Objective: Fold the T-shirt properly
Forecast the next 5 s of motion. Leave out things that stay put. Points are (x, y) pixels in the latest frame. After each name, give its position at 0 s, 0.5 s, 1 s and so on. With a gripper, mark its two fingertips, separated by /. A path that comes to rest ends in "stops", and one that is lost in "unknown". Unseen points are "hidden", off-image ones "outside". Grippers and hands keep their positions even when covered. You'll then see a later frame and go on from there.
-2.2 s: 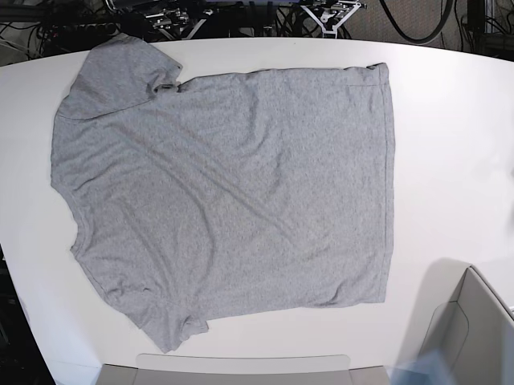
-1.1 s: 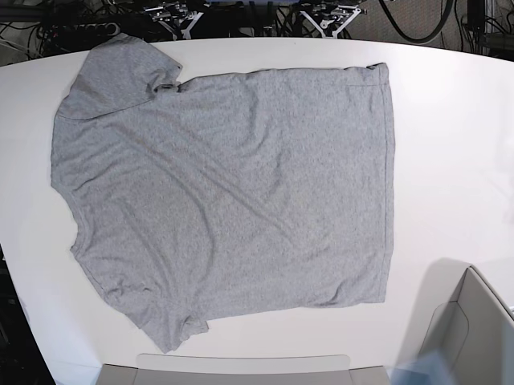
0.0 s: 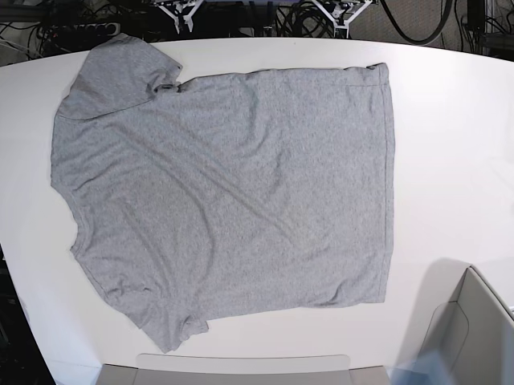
robot's left gripper: (327, 5)/(326, 4) (326, 2)/(325, 2) outside outside outside (403, 40)/(402, 40) (406, 82)/(405, 82) (403, 92)/(387, 91) (404, 98)/(387, 97) (404, 101)/(387, 100) (399, 100)/(382, 99)
robot's right gripper: (188, 6)/(187, 6) (180, 5)/(179, 5) outside outside outside (127, 29)/(127, 29) (120, 61)/(113, 62) (86, 94)/(74, 92) (73, 88)/(62, 80) (85, 85)/(74, 77) (73, 76)/(62, 67)

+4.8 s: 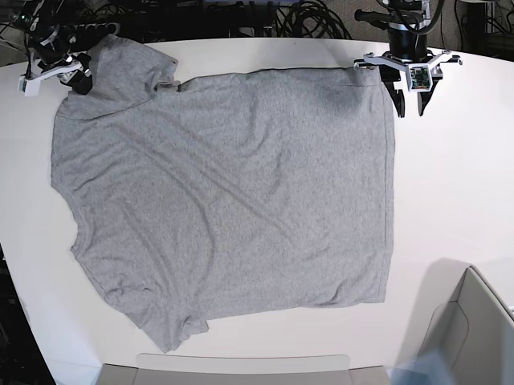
grey T-shirt: (222, 191) (222, 191) (222, 191) (222, 191) (222, 191) (222, 191) (222, 191) (225, 190) (234, 186) (239, 185) (240, 198)
robot's left gripper: (404, 101)/(387, 100) (399, 101)/(382, 99) (376, 89)/(359, 87) (403, 93)/(389, 98) (393, 73)/(381, 80) (383, 72)/(372, 77) (366, 74)/(357, 76) (367, 74)/(366, 75) (402, 77)/(401, 77) (414, 84)/(413, 85) (409, 118)/(408, 119)
robot's right gripper: (83, 90)/(72, 83) (68, 78)/(59, 69) (92, 88)/(83, 81) (91, 85)/(81, 77) (90, 85)/(81, 77) (90, 84)/(80, 77) (89, 84)/(85, 80) (88, 76)/(87, 75) (71, 83)/(70, 82) (70, 91)/(70, 91) (61, 119)/(60, 118)

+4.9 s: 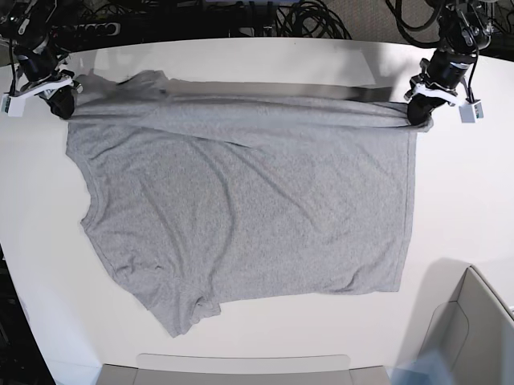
grey T-shirt: (239, 197) (243, 205) (243, 206) (243, 210) (243, 213) (242, 216) (242, 218) stops
robot's left gripper: (408, 116)/(407, 116) (437, 134)/(436, 135) (427, 143)/(426, 143) (425, 121)/(424, 121) (427, 149)/(426, 149) (426, 185)/(424, 186) (415, 189)/(413, 190) (409, 194)/(407, 194) (402, 213)/(401, 214) (403, 204)/(396, 207) (408, 206)/(399, 210)
robot's right gripper: (63, 115)/(62, 115) (85, 128)/(84, 128) (76, 131)/(76, 130) (62, 109)/(61, 109) (80, 154)/(79, 154) (99, 183)/(98, 183) (100, 191)/(99, 191) (99, 205)/(98, 205) (99, 211)/(98, 211) (100, 211)/(98, 211) (100, 227)/(88, 225)

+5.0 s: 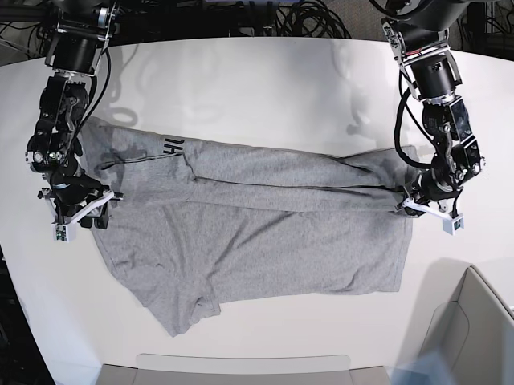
grey T-shirt: (242, 221) (242, 221) (242, 221) (242, 221) (242, 221) (242, 221) (242, 221) (242, 220) (243, 220) (244, 217) (247, 199)
robot's left gripper: (408, 206)/(399, 210) (451, 204)/(444, 209) (444, 180)/(435, 184) (441, 170)/(432, 173) (434, 152)/(420, 158) (412, 152)/(401, 159) (404, 159)/(399, 163) (404, 162)/(403, 163) (416, 161)/(415, 163) (420, 159)/(419, 160) (425, 135)/(424, 136)
robot's right gripper: (100, 227)/(88, 225) (77, 237)/(64, 234) (81, 132)/(70, 127) (88, 133)/(78, 124) (94, 149)/(84, 140) (92, 148)/(82, 139) (101, 151)/(94, 146) (91, 158)/(90, 157) (85, 161)/(83, 160) (77, 158)/(76, 157) (78, 138)/(77, 137)

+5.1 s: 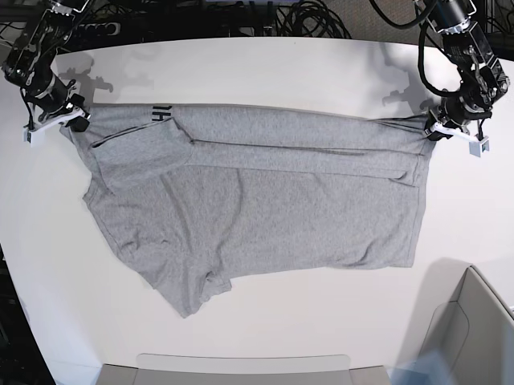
grey T-shirt: (248, 196) (250, 171) (252, 151) (252, 151) (252, 151) (252, 151) (252, 151) (252, 151) (253, 149) (256, 144) (257, 143)
robot's left gripper: (427, 130)/(425, 131) (433, 100)/(431, 101) (433, 82)/(431, 83) (441, 86)/(431, 87) (470, 84)/(460, 87) (486, 150)/(476, 154) (450, 180)/(439, 181) (442, 198)/(431, 199) (439, 194)/(428, 195) (433, 194)/(422, 195) (433, 193)/(422, 194)
robot's right gripper: (79, 131)/(77, 130) (86, 97)/(84, 96) (85, 81)/(83, 81) (87, 85)/(77, 81) (68, 90)/(57, 86) (40, 165)/(27, 163) (104, 230)/(87, 233) (130, 236)/(113, 239) (141, 215)/(140, 216) (131, 163)/(126, 165) (112, 234)/(94, 233)

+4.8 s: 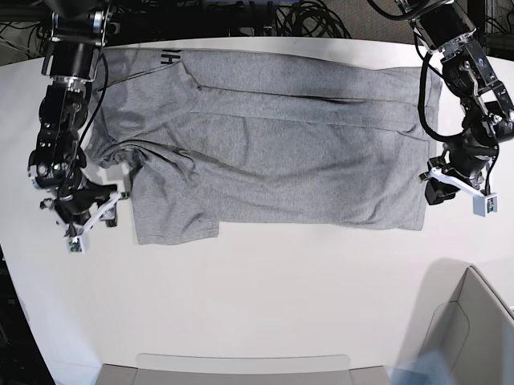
grey T-shirt: (257, 143) (257, 143) (257, 143) (257, 143) (257, 143) (257, 143) (258, 145) (260, 150) (263, 154) (263, 152) (263, 144)
robot's left gripper: (433, 193)/(422, 195) (443, 197)/(431, 199) (420, 214)/(405, 215) (421, 215)/(406, 218) (417, 215)/(402, 216) (414, 213)/(399, 215) (404, 214)/(402, 214) (414, 223)/(413, 223) (418, 235)/(416, 235) (440, 219)/(439, 219) (439, 195)/(438, 195)
robot's right gripper: (119, 212)/(98, 214) (129, 223)/(113, 222) (135, 223)/(119, 221) (137, 223)/(121, 221) (140, 223)/(124, 221) (141, 224)/(124, 221) (148, 223)/(147, 223) (141, 258)/(140, 258) (145, 282)/(144, 282) (154, 266)/(153, 266) (131, 244)/(130, 244)

